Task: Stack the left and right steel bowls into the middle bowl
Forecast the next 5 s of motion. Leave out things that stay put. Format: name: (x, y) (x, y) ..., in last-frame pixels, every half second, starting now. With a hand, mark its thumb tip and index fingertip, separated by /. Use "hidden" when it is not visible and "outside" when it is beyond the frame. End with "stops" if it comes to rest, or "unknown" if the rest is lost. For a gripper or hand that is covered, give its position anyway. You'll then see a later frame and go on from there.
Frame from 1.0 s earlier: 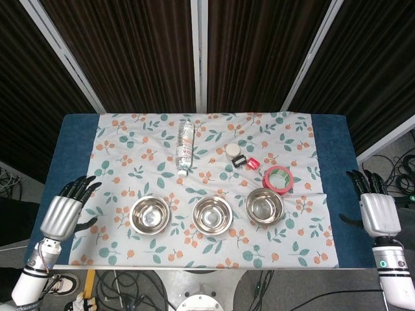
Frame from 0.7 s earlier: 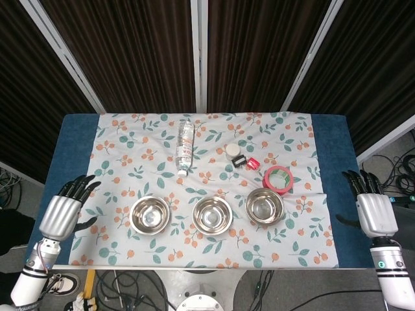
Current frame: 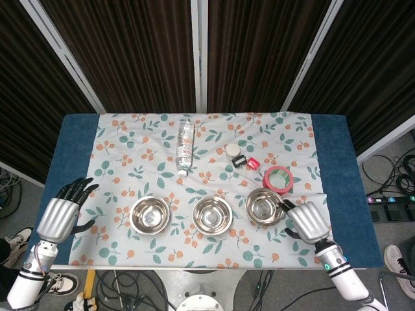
steel bowl: (265, 206) (265, 206) (262, 205) (258, 202) (233, 201) (215, 212) (210, 213) stops
left robot hand: (95, 221)/(99, 185) (90, 221)/(94, 185) (88, 221)/(91, 185) (87, 220)/(90, 184) (81, 217)/(82, 181) (75, 217)/(73, 180) (78, 218)/(77, 181) (101, 234)/(112, 203) (132, 245)/(148, 225) (146, 235)/(156, 221) (149, 235)/(156, 222)
right robot hand: (285, 229)/(279, 204) (270, 231)/(261, 208) (264, 224)/(257, 209) (259, 223)/(251, 205) (235, 223)/(225, 206) (222, 232)/(210, 214) (227, 230)/(211, 206) (271, 208)/(257, 173) (311, 189)/(309, 150) (323, 189)/(323, 152) (326, 189)/(326, 153)

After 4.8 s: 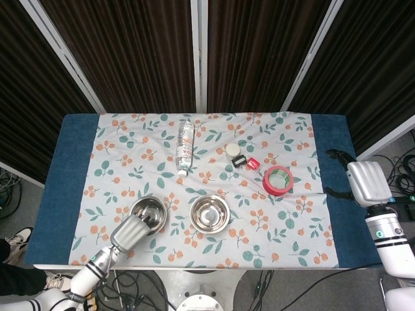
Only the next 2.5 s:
steel bowl: (147, 215) (154, 217) (159, 217) (172, 215) (198, 214) (218, 214)
left robot hand: (146, 234)/(154, 221) (153, 236)/(161, 224) (158, 237)/(165, 225) (170, 235)/(177, 222) (196, 234)/(204, 221) (216, 235)/(223, 222)
right robot hand: (325, 189)/(326, 152) (327, 189)/(328, 153) (329, 190)/(330, 154) (334, 187)/(336, 152) (344, 184)/(350, 149) (355, 184)/(363, 148)

